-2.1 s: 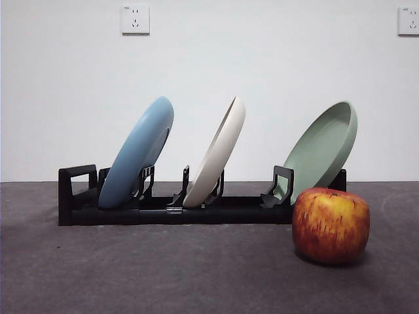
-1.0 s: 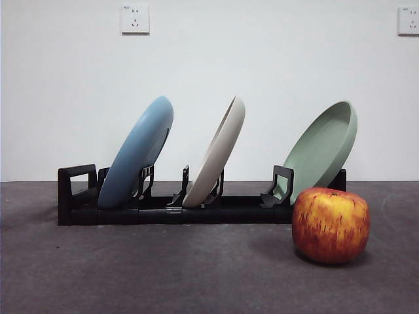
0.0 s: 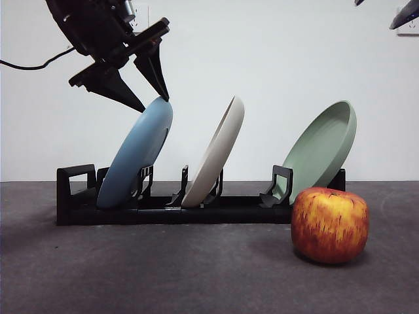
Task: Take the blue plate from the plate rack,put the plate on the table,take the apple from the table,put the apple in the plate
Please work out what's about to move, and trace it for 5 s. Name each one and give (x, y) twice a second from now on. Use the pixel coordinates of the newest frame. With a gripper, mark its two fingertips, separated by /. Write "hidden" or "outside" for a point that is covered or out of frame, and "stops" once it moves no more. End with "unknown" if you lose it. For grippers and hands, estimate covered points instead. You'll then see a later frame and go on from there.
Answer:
blue plate: (136, 152) (140, 132) (152, 43) (163, 51) (134, 235) (139, 255) stops
red and yellow apple: (331, 226) (331, 226) (331, 226) (331, 226) (331, 226) (331, 226) (331, 226) (326, 219) (279, 178) (174, 190) (164, 218)
left gripper: (145, 111)/(168, 101) (163, 89)/(173, 92) (170, 1)/(179, 5) outside (175, 239)/(182, 255) (193, 88)/(250, 99) outside outside outside outside outside
right gripper: (355, 5)/(390, 29) (357, 7)/(391, 30) (360, 8)/(394, 31) (366, 13)/(401, 36) (367, 14)/(402, 37) (340, 5)/(390, 44) (290, 134)/(356, 142) (286, 220)/(359, 212) (247, 174)/(311, 171) (140, 180)/(208, 182) (123, 178)/(199, 190)

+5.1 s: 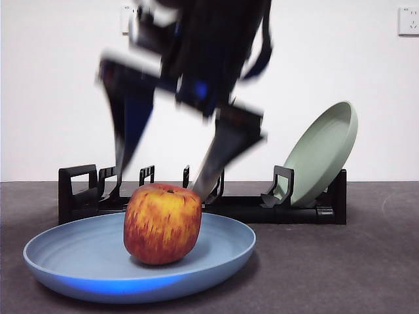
right gripper: (120, 178)/(197, 192) outside outside (399, 47)/(418, 59) outside outside outside outside outside outside outside

